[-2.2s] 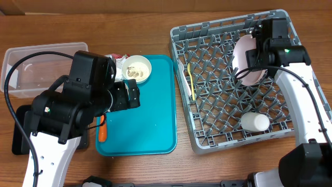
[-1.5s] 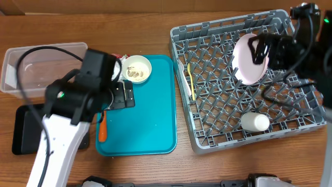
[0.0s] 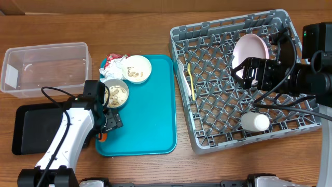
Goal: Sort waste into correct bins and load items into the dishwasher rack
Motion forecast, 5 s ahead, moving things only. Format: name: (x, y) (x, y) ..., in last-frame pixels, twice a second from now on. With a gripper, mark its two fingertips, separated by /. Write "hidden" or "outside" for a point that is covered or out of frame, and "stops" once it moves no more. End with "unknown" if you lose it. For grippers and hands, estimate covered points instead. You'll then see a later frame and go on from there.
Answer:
orange carrot: (103, 125) (103, 125) (107, 124) (105, 123) (84, 119) (63, 122) (63, 129) (66, 133) stops
robot's left gripper: (93, 134)/(116, 125) (99, 128)/(116, 123) (104, 130)/(115, 127) (105, 134)/(112, 132) (86, 121)/(94, 118) (57, 128)/(62, 121) (66, 136)/(72, 123) (60, 108)/(75, 93) (113, 86)/(131, 88) (125, 89)/(133, 90) (127, 94)/(128, 94)

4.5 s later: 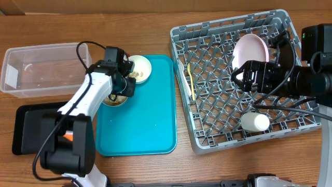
gray bowl: (114, 92) (113, 90) (104, 99) (84, 108) (70, 114) (65, 113) (64, 112) (64, 114) (65, 116) (64, 114) (70, 109)
robot's left gripper: (125, 89)/(133, 90) (127, 94)/(128, 94) (120, 97)/(120, 97) (86, 100)/(86, 100) (77, 107)/(77, 107) (68, 110)/(68, 110) (68, 110)/(68, 110) (68, 111)/(68, 111) (66, 109)/(66, 109) (68, 110)/(68, 110) (69, 109)/(69, 109)

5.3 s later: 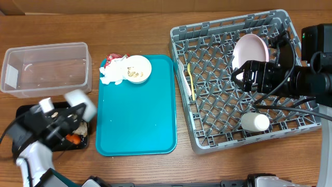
gray bowl: (81, 105) (140, 51) (185, 51) (203, 54) (203, 56) (203, 58) (197, 60) (194, 65) (192, 66) stops
robot's left gripper: (87, 103)/(87, 103) (148, 59)/(148, 59) (196, 59)/(196, 59) (206, 57)/(206, 57) (212, 59)/(212, 59) (210, 60)/(212, 60) (200, 58)/(202, 58) (191, 66)/(197, 63) (162, 81)/(177, 71) (142, 71)/(153, 72) (141, 71)/(148, 74)

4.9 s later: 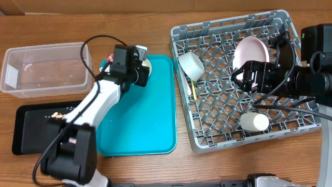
white bowl: (137, 69) (140, 71) (144, 74) (144, 75) hidden (126, 92) (104, 104) (79, 112) (70, 114) (68, 115) (67, 115)
crumpled white napkin: (114, 71) (116, 71) (118, 72) (118, 72) (118, 71) (117, 78) (117, 81) stops
robot's left gripper: (139, 70)/(148, 72) (142, 72)/(151, 75) (144, 78)/(153, 82) (150, 80)/(159, 84) (155, 84)/(155, 84) (145, 89)/(146, 89) (118, 97)/(118, 97) (82, 104)/(82, 104) (67, 110)/(67, 110) (68, 111)/(68, 111) (64, 111)/(64, 111)

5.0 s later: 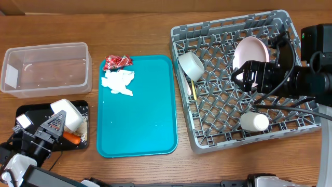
white bowl: (67, 115) (65, 115) (97, 100) (149, 82) (201, 64) (206, 71) (210, 79) (212, 83) (212, 85) (212, 87) (209, 90)
robot's left gripper: (64, 111)/(64, 111) (63, 112)/(63, 112) (97, 99)/(97, 99) (153, 63)/(153, 63) (201, 63)/(201, 63) (215, 72)/(216, 72) (214, 75)/(214, 75) (210, 80)/(210, 80) (209, 84)/(209, 82) stops

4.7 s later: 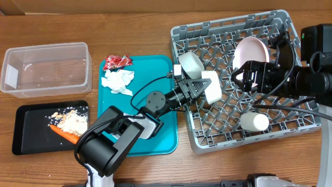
white bowl: (212, 87) (208, 92) (204, 95) (197, 97) stops
crumpled white napkin: (118, 82) (118, 82) (118, 82) (118, 82) (118, 82) (118, 82) (118, 82) (119, 64) (91, 67) (69, 74) (67, 73)
robot's left gripper: (211, 81)/(211, 81) (206, 86)/(206, 86) (202, 89)/(202, 81) (186, 96)/(187, 84) (158, 112)/(168, 99) (110, 74)/(135, 72) (106, 84)/(129, 84) (123, 85)/(123, 85) (72, 63)/(75, 62) (98, 43)/(117, 46) (119, 51)/(134, 58)

